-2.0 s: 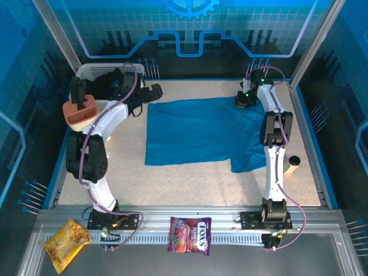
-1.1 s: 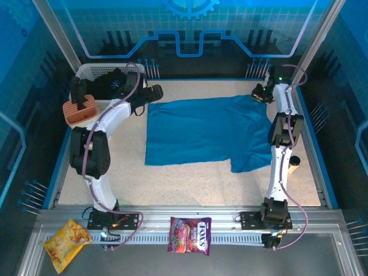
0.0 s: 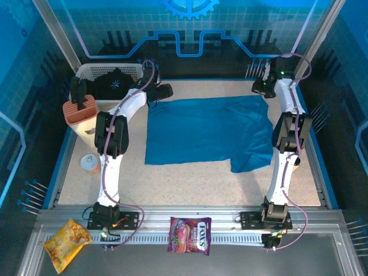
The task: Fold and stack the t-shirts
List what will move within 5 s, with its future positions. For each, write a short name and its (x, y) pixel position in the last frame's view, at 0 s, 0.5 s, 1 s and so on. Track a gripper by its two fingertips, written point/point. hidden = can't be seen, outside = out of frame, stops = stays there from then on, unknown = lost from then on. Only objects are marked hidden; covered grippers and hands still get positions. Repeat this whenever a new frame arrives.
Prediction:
robot's left gripper: (157, 96)/(169, 92) (160, 88)/(174, 86) (158, 100)/(172, 98) stops
robot's right gripper: (253, 91)/(259, 92) (233, 101)/(237, 102) (232, 104)/(237, 105) (233, 104)/(239, 105) (235, 104)/(238, 105) (234, 104)/(238, 105) (235, 104)/(237, 105) (235, 104)/(237, 105) (235, 105)/(236, 105) (231, 105)/(231, 105) (232, 101)/(236, 102)

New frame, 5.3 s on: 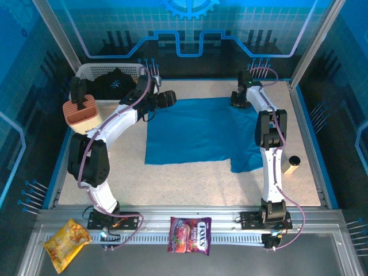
robot's left gripper: (159, 100)/(173, 97) (159, 100)/(173, 97) (159, 100)/(173, 98) (159, 101)/(173, 98) (159, 103)/(173, 100) (159, 104)/(173, 102) (161, 105)/(175, 103) (158, 111)/(172, 109) (139, 165)/(150, 159) (142, 165)/(150, 160) (142, 163)/(150, 159)
robot's right gripper: (234, 105)/(239, 106) (234, 102)/(239, 103) (235, 103)/(239, 104) (236, 104)/(236, 104) (236, 106)/(236, 106) (229, 112)/(230, 112) (228, 117)/(229, 117) (230, 109)/(234, 111) (236, 109)/(241, 110) (242, 111)/(247, 112) (244, 109)/(249, 110)

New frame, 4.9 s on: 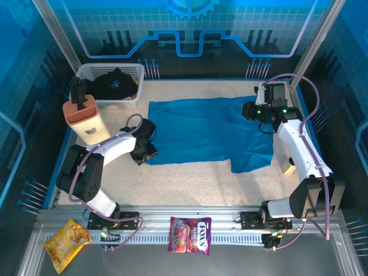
robot's left gripper: (144, 161)/(152, 157) (140, 163)/(148, 159) (144, 164)/(150, 162) (146, 162)/(146, 162) (149, 161)/(149, 161) (152, 153)/(153, 153) stops
robot's right gripper: (244, 110)/(249, 111) (245, 110)/(250, 110) (245, 111)/(250, 112) (247, 107)/(257, 104) (247, 151)/(250, 140) (250, 167)/(250, 161) (251, 158)/(251, 153) stops

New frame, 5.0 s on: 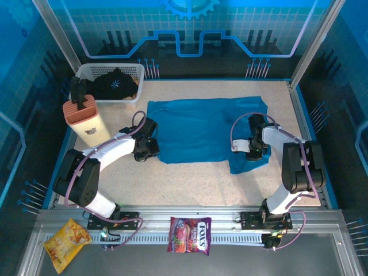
teal blue t-shirt: (209, 133) (209, 133) (209, 133) (209, 133) (209, 133) (209, 133) (210, 134) (213, 140) stops
robot's right gripper: (250, 158)/(250, 153) (252, 157)/(252, 151) (251, 161)/(252, 156) (251, 161)/(251, 154) (251, 161)/(251, 155) (252, 158)/(252, 155) (252, 157)/(252, 157) (253, 176)/(253, 172) (252, 178)/(252, 171) (250, 175)/(249, 168) (250, 175)/(249, 169)

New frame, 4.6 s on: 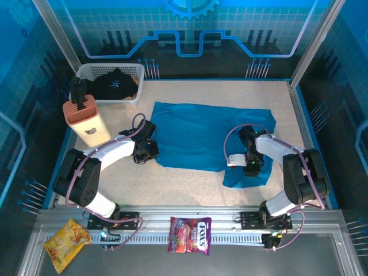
teal blue t-shirt: (213, 141) (213, 141) (213, 141) (213, 137) (212, 132) (212, 129) (211, 129) (210, 128) stops
robot's left gripper: (153, 156)/(153, 156) (153, 156)/(153, 156) (152, 157)/(152, 157) (153, 151)/(153, 151) (150, 131)/(150, 130) (152, 126)/(152, 126) (151, 130)/(151, 129) (149, 129)/(150, 129) (149, 129)/(150, 129) (145, 130)/(150, 128) (143, 107)/(154, 104)
robot's right gripper: (250, 174)/(250, 169) (249, 175)/(249, 171) (250, 172)/(250, 172) (260, 157)/(260, 156) (268, 135)/(268, 135) (269, 125)/(269, 124) (266, 122)/(266, 122) (265, 118)/(265, 118) (259, 109)/(259, 109) (257, 111)/(263, 106) (262, 109)/(270, 111)

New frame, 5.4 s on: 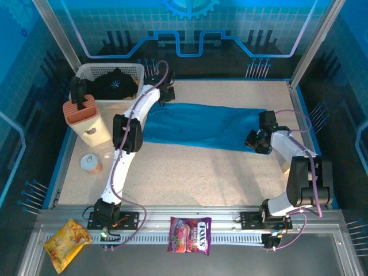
teal blue t-shirt: (208, 127) (207, 127) (197, 128) (201, 138) (203, 141) (204, 139) (206, 138) stops
robot's left gripper: (166, 98)/(166, 98) (161, 115)/(161, 115) (157, 143)/(157, 143) (179, 171)/(180, 171) (176, 149)/(179, 149) (175, 164)/(177, 164) (187, 164)/(188, 163) (190, 148)/(198, 147) (184, 132)/(192, 131) (169, 147)/(178, 146) (166, 124)/(186, 129)
robot's right gripper: (248, 144)/(252, 147) (245, 138)/(249, 141) (236, 111)/(240, 113) (222, 100)/(226, 101) (222, 126)/(227, 128) (217, 136)/(220, 137) (217, 128)/(220, 129) (223, 116)/(229, 117) (220, 109)/(224, 111) (212, 104)/(216, 106) (210, 95)/(215, 97)

